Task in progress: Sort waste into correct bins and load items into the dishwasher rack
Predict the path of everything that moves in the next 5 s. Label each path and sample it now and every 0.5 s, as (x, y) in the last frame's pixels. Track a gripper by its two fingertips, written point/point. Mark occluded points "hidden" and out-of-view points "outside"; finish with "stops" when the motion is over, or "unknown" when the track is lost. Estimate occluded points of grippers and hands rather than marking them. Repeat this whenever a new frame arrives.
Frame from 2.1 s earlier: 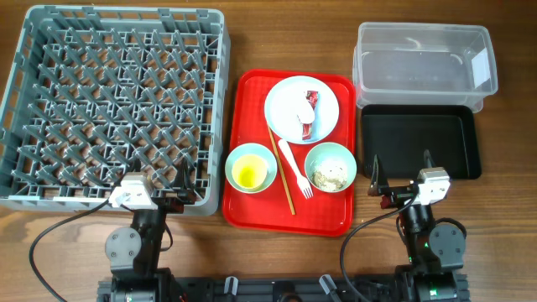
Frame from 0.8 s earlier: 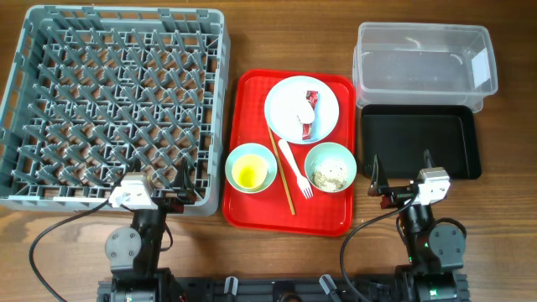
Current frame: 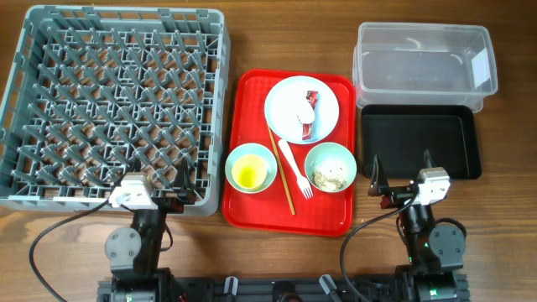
robot's left gripper: (140, 160)/(183, 159) (140, 161)/(183, 160) (139, 162)/(181, 157) (136, 158)/(179, 149) (136, 159)/(180, 150) (135, 156)/(179, 147) (134, 145)/(178, 135) stops
robot's right gripper: (377, 155)/(423, 151) (376, 156)/(421, 153) (377, 140)/(422, 138) (362, 129)/(405, 125) (350, 127)/(389, 122) (339, 93)/(380, 88) (297, 104)/(330, 98) (297, 114)/(318, 113) (309, 112)/(310, 112) (377, 66)/(380, 67) (347, 47)/(387, 57)

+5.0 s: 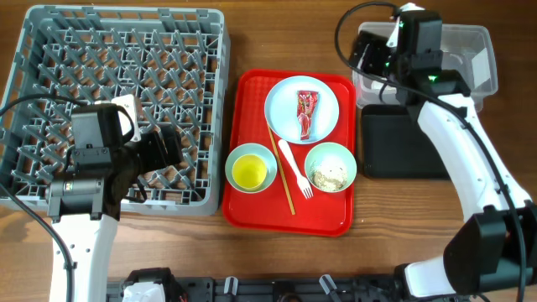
red wrapper: (308, 114) (308, 114) (308, 114) (308, 116) (369, 39) (374, 62) (375, 67) stops
robot's right gripper: (351, 44)/(391, 54) (292, 91)/(331, 93) (296, 121)/(320, 122) (309, 123)/(309, 123) (372, 63)/(373, 63) (375, 28)/(409, 47) (356, 61)/(391, 73) (305, 135)/(342, 134) (288, 164)/(313, 163) (300, 167)/(304, 167) (307, 164)/(307, 164)

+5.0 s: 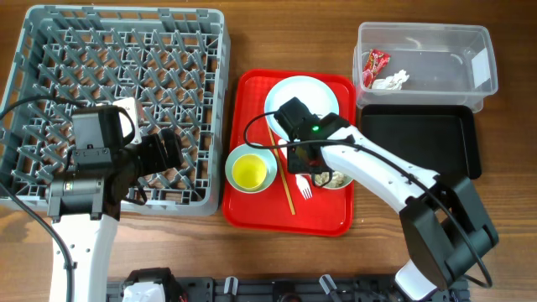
green bowl: (331, 164) (347, 145) (378, 129) (386, 129) (396, 124) (424, 114) (426, 118) (415, 127) (396, 106) (326, 88) (302, 109)
rice and food scraps: (330, 173) (346, 153) (379, 137) (393, 139) (401, 143) (412, 146) stops
robot's right gripper: (307, 164)/(307, 164) (320, 134)/(321, 134) (366, 110)/(366, 110) (383, 113)/(383, 113) (403, 104)/(402, 105) (446, 97)/(446, 97) (450, 94)/(450, 94) (425, 114)/(425, 114) (395, 93)/(395, 93) (304, 99)/(305, 99) (284, 118)/(284, 118)

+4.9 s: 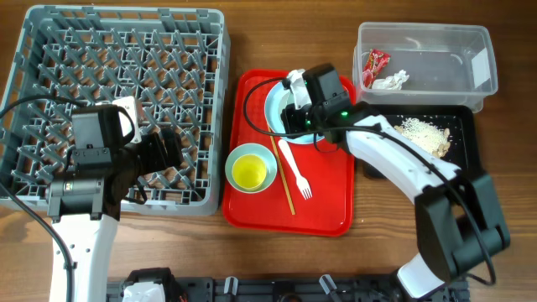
yellow cup: (249, 171) (249, 171) (249, 171) (249, 171) (254, 162) (276, 100) (267, 86) (253, 89) (250, 96) (243, 102) (237, 106)
robot's left gripper: (135, 149)/(178, 139) (135, 149)/(178, 139) (135, 149)/(178, 139) (135, 149)/(178, 139) (135, 149)/(178, 139) (156, 129)/(196, 124) (204, 93)/(227, 101) (227, 92)/(228, 121) (228, 93)/(227, 126) stops
robot's right gripper: (284, 117)/(284, 117) (282, 123)/(291, 120) (275, 137)/(289, 132) (262, 170)/(275, 165) (268, 163)/(269, 162) (298, 89)/(299, 89) (279, 81)/(279, 81) (268, 89)/(268, 89) (267, 93)/(267, 93) (259, 100)/(259, 100) (252, 106)/(252, 106)

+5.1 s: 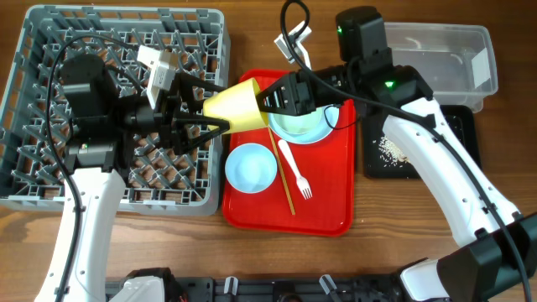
yellow cup: (236, 107) (235, 105) (236, 103) (236, 101) (230, 97) (183, 105) (133, 134) (137, 144) (140, 153) stops
robot's left gripper: (228, 95)/(226, 125) (228, 97)/(227, 123) (228, 99)/(227, 120) (228, 100)/(227, 118) (221, 94)/(227, 103) (164, 123)/(181, 116) (118, 149)/(140, 137) (127, 158)/(147, 147) (120, 159)/(159, 138) (160, 119)/(200, 105) (238, 138)/(274, 141)
robot's right gripper: (251, 105)/(252, 105) (251, 104)/(251, 104) (251, 103)/(252, 103) (251, 102)/(252, 103) (264, 92)/(269, 95) (307, 106)/(323, 110) (338, 109)/(357, 113) (338, 109)/(357, 113) (338, 113)/(360, 117) (375, 95)/(416, 108) (391, 98)/(430, 115)

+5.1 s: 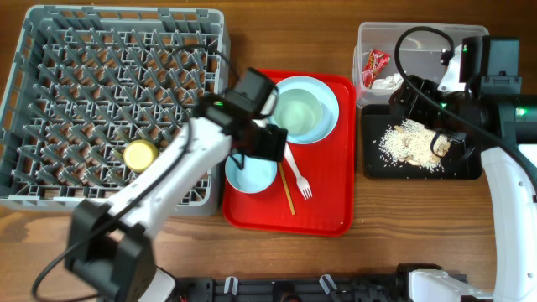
light blue bowl: (251, 168) (251, 167) (248, 143) (212, 100) (177, 49) (179, 15) (174, 21) (162, 38) (153, 52) (146, 62) (143, 66)
robot's left gripper: (249, 147)/(283, 152) (272, 174)/(284, 177) (274, 170)/(274, 170) (228, 84)/(228, 84) (183, 56)/(183, 56) (182, 7)/(182, 7) (175, 23)/(175, 23) (158, 30)/(158, 30) (136, 47)/(136, 38) (111, 67)/(105, 44) (130, 64)/(147, 41)
robot's right gripper: (392, 99)/(430, 116) (392, 100)/(430, 116) (392, 100)/(429, 116) (392, 100)/(429, 115) (392, 99)/(429, 115) (392, 99)/(429, 115) (392, 100)/(429, 115) (393, 100)/(429, 115) (393, 100)/(429, 115) (393, 100)/(429, 115) (397, 105)/(439, 124)

